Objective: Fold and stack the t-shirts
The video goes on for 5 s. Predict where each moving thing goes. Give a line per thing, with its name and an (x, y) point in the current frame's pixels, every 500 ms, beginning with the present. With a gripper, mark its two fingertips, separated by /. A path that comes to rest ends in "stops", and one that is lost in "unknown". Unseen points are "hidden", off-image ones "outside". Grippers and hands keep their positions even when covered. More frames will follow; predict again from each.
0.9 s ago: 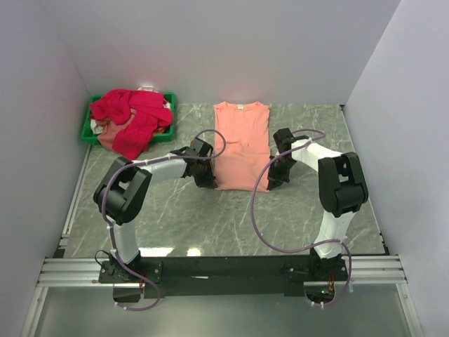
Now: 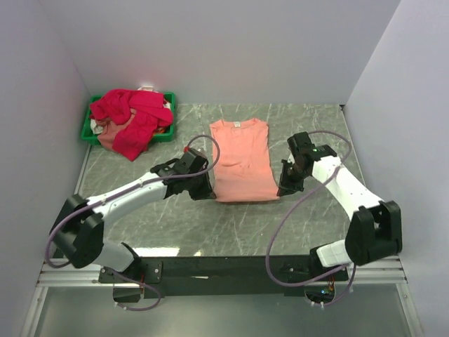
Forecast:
robot's left gripper: (215, 196)/(215, 196) (211, 190)/(211, 190) (217, 174)/(217, 174) (214, 156)/(214, 156) (214, 145)/(214, 145) (212, 144)/(212, 144) (211, 142)/(211, 142) (210, 140)/(210, 140) (197, 134)/(207, 126) (205, 155)/(216, 149) (210, 155)/(215, 152)
robot's right gripper: (279, 195)/(279, 195) (283, 186)/(283, 186) (284, 166)/(284, 166) (280, 147)/(280, 147) (277, 135)/(277, 135) (272, 133)/(272, 133) (270, 131)/(270, 131) (267, 132)/(267, 132) (262, 117)/(277, 126) (267, 135)/(281, 143) (265, 145)/(279, 152)

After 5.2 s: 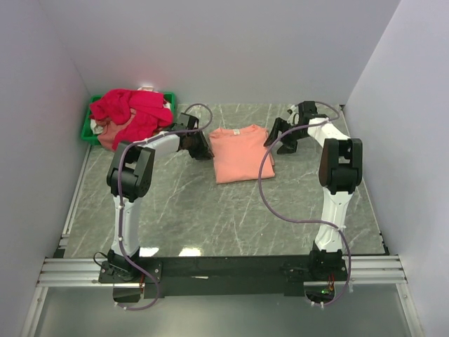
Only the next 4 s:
salmon pink t-shirt: (241, 154) (244, 153) (247, 152) (275, 143) (308, 134) (319, 131) (326, 130) stops
robot's left gripper: (210, 158)/(213, 156) (211, 158)/(214, 156) (210, 157)/(222, 151) (207, 150)/(221, 142) (203, 153)/(218, 145) (200, 157)/(215, 149) (199, 158)/(214, 149) (194, 150)/(210, 142) (178, 156)/(195, 148)
robot's right gripper: (264, 146)/(277, 153) (257, 152)/(267, 156) (266, 153)/(266, 153) (297, 135)/(297, 135) (329, 133)/(329, 133) (340, 128)/(340, 128) (336, 122)/(354, 124) (322, 113)/(342, 116) (285, 128)/(306, 133)

